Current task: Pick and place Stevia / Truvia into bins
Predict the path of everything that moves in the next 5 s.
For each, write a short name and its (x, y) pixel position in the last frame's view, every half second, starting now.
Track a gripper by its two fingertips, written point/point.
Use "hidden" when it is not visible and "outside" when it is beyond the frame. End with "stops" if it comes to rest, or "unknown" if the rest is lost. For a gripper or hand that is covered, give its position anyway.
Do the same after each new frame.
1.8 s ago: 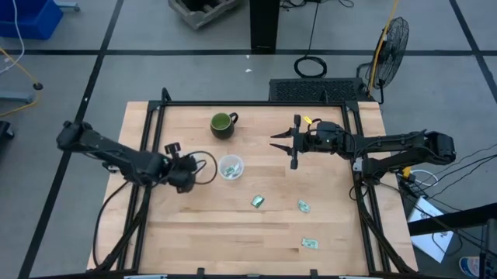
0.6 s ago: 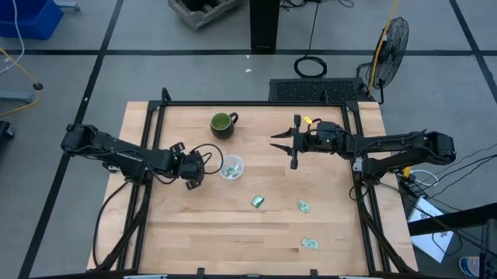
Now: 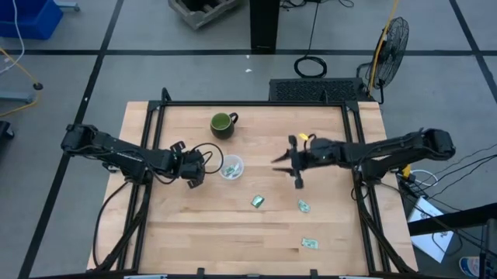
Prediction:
robot's left gripper: (195, 158)/(197, 164) (199, 157)/(202, 163) (215, 152)/(218, 158) (215, 147)/(218, 153) stops
robot's right gripper: (273, 168)/(272, 162) (277, 182)/(276, 176) (293, 197)/(292, 188) (300, 201)/(301, 193) (298, 203)/(299, 195) (296, 208)/(297, 201) (301, 212)/(300, 205) (302, 209)/(300, 201) (308, 211)/(308, 203) (305, 211)/(305, 203) (294, 201)/(295, 198)

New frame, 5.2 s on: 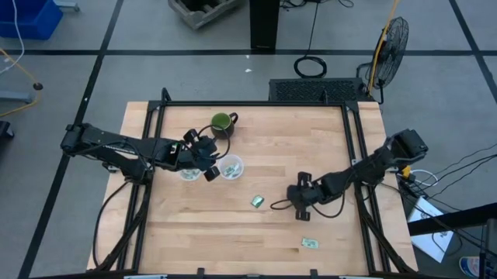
dark green sweetener packet: (257, 201) (257, 201) (257, 201) (257, 201) (257, 201) (257, 201) (257, 201) (257, 201) (255, 197) (251, 191) hidden
robot's left gripper: (216, 147)/(220, 152) (216, 146)/(219, 152) (211, 131)/(216, 137) (211, 131)/(215, 136) (211, 131)/(215, 137) (212, 135)/(216, 140) (242, 179)/(241, 186) (256, 201)/(254, 208) (256, 202)/(254, 208) (253, 201)/(253, 201) (224, 188)/(224, 189)
robot's right gripper: (293, 197)/(293, 196) (274, 177)/(274, 177) (241, 159)/(241, 159) (234, 162)/(234, 162) (232, 165)/(232, 159) (261, 184)/(260, 178) (286, 199)/(284, 194) (290, 183)/(289, 178) stops

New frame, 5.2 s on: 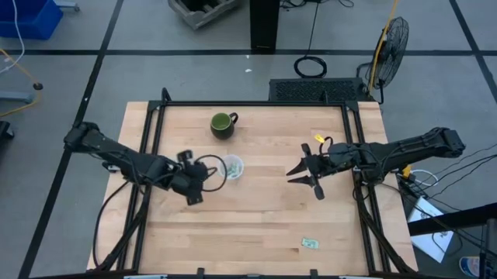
green sweetener packet: (310, 243) (310, 243) (310, 243) (310, 243) (310, 243) (310, 243) (310, 243) hidden hidden (253, 174) (231, 166)
robot's left gripper: (205, 176)/(206, 177) (189, 174)/(190, 174) (186, 167)/(190, 171) (188, 166)/(192, 170) (203, 156)/(206, 161) (206, 156)/(209, 161) (206, 156)/(209, 161) (206, 156)/(209, 161) (206, 156)/(209, 161) (205, 153)/(209, 158) (205, 150)/(208, 155)
robot's right gripper: (289, 180)/(288, 175) (287, 171)/(287, 166) (287, 171)/(287, 166) (292, 195)/(292, 190) (308, 238)/(306, 233) (305, 241)/(304, 235) (306, 245)/(305, 240) (302, 240)/(302, 239) (280, 210)/(280, 210) (246, 151)/(246, 151) (231, 160)/(231, 160)

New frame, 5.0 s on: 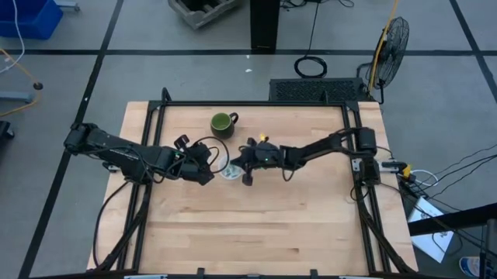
robot's left gripper: (205, 150)/(208, 155) (205, 150)/(208, 155) (203, 159)/(206, 164) (194, 159)/(196, 164) (169, 140)/(173, 145) (174, 139)/(177, 144) (192, 164)/(192, 170) (183, 157)/(182, 163) (184, 165)/(183, 172) (189, 173)/(188, 179) (190, 174)/(189, 180)
robot's right gripper: (231, 160)/(231, 160) (230, 163)/(231, 159) (250, 160)/(251, 155) (296, 161)/(296, 157) (311, 167)/(310, 163) (315, 166)/(314, 162) (313, 170)/(312, 166) (330, 176)/(327, 171) (324, 176)/(322, 172) (321, 178)/(318, 174) (318, 180)/(316, 176)

